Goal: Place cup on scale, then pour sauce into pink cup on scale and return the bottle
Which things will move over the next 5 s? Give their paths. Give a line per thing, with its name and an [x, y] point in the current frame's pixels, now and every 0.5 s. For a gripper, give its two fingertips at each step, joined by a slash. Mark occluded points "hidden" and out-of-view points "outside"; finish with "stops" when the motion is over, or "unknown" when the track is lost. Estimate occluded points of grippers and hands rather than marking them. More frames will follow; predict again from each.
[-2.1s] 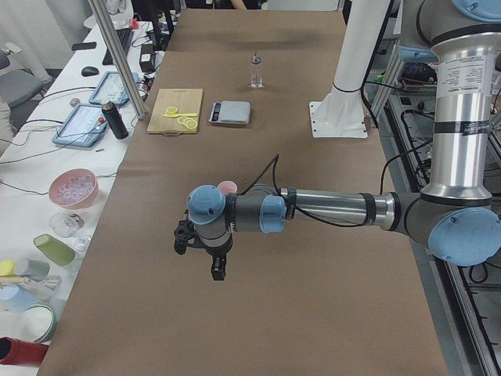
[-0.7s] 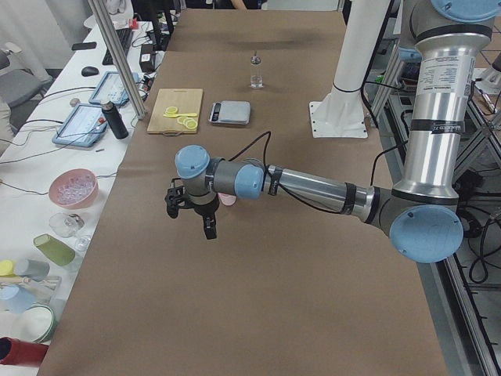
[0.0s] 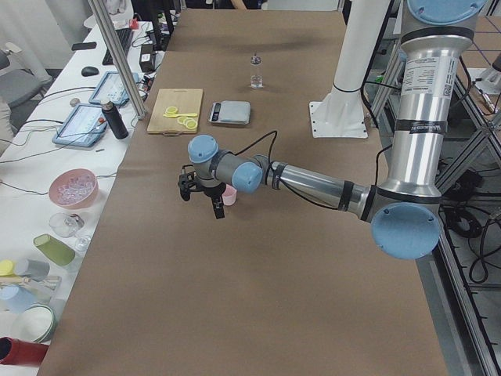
pink cup: [228, 193] [228, 193] [228, 193] [228, 193] [228, 193] [227, 193] [227, 193] [226, 193] [225, 188] [225, 183] [223, 143]
robot's left gripper: [221, 217]/[218, 196] [223, 210]/[220, 190] [224, 207]/[220, 188] [225, 207]/[221, 188] [227, 206]/[225, 189] [230, 203]/[227, 189] [231, 202]/[230, 191] [229, 198]/[228, 196] [227, 195]/[227, 195] [226, 177]/[226, 176] [225, 138]/[225, 138]
robot's right gripper: outside outside [253, 5]/[257, 1] [260, 16]/[264, 11] [268, 33]/[271, 26] [277, 45]/[278, 37] [277, 60]/[278, 51] [276, 74]/[276, 64] [273, 74]/[272, 64] [267, 78]/[266, 68] [265, 78]/[263, 69]

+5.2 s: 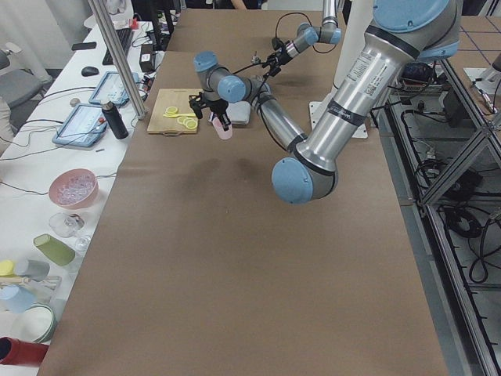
pink cup: [222, 128] [223, 117] [223, 105] [224, 97] [227, 100] stops
clear glass sauce bottle: [256, 72] [256, 72] [256, 72] [256, 72] [256, 72] [255, 67] [253, 58] [251, 48] [242, 46] [235, 50] [231, 57]
robot's left gripper: [226, 127]/[226, 127] [222, 108]/[222, 108] [225, 101]/[225, 100] [230, 99]/[229, 99] [232, 102]/[232, 102] [233, 105]/[231, 102] [234, 103]/[226, 92] [233, 111]/[231, 98] [219, 132]/[221, 118] [203, 159]/[207, 143] [193, 191]/[199, 170]
robot's right gripper: [264, 78]/[263, 69] [260, 76]/[259, 66] [257, 75]/[257, 65] [257, 79]/[256, 69] [256, 80]/[254, 71] [255, 79]/[254, 70] [252, 73]/[250, 66] [245, 56]/[244, 47] [238, 52]/[236, 42] [229, 59]/[226, 47] [224, 61]/[220, 49]

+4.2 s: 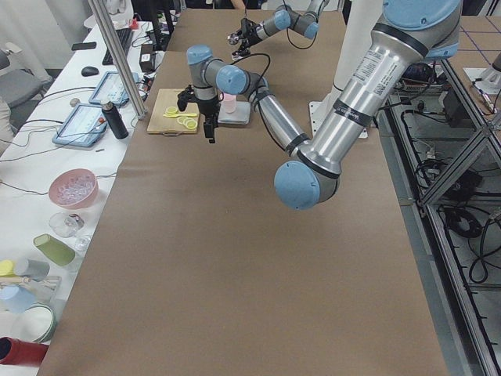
clear glass sauce bottle: [237, 46] [233, 53] [229, 59] [225, 66] [225, 69] [226, 73] [226, 73] [222, 70] stops
robot's left gripper: [212, 145]/[215, 130] [197, 170]/[202, 152] [193, 211]/[200, 188] [203, 253]/[211, 226] [209, 282]/[217, 253] [211, 285]/[219, 256] [212, 284]/[219, 256] [212, 284]/[219, 255] [212, 283]/[219, 255] stops
robot's right gripper: [233, 55]/[232, 44] [226, 60]/[223, 48] [225, 62]/[220, 50] [225, 70]/[219, 59] [229, 74]/[224, 64] [230, 77]/[224, 67] [228, 78]/[222, 69] [226, 76]/[220, 68] [221, 69]/[214, 62] [221, 70]/[215, 61] [222, 74]/[216, 64]

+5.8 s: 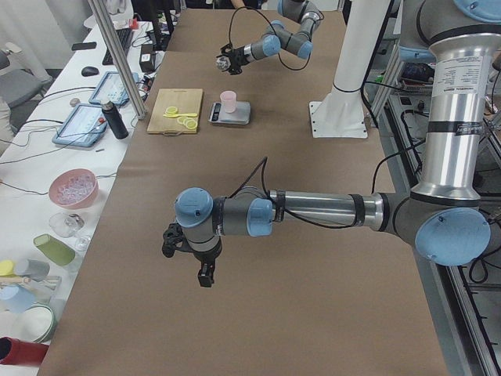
clear glass sauce bottle: [223, 63] [224, 51] [225, 44] [226, 48] [228, 52] [229, 55] stops
robot's right gripper: [221, 63]/[217, 50] [221, 50]/[219, 39] [223, 48]/[223, 39] [224, 51]/[226, 45] [225, 57]/[227, 51] [225, 59]/[227, 53] [226, 60]/[228, 54] stops

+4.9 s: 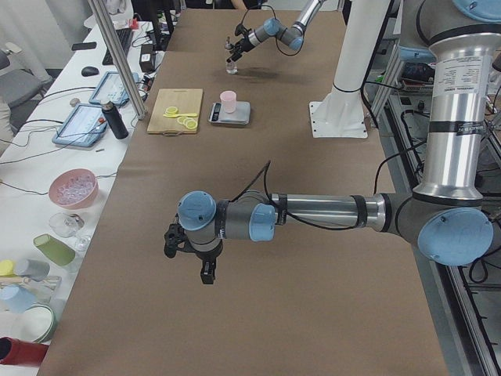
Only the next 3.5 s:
robot's right gripper: [229, 62]/[231, 54] [235, 59]/[237, 51] [243, 51]/[244, 42] [248, 36]/[250, 28] [245, 17]/[248, 11] [244, 9]/[249, 4] [252, 5]/[257, 0] outside

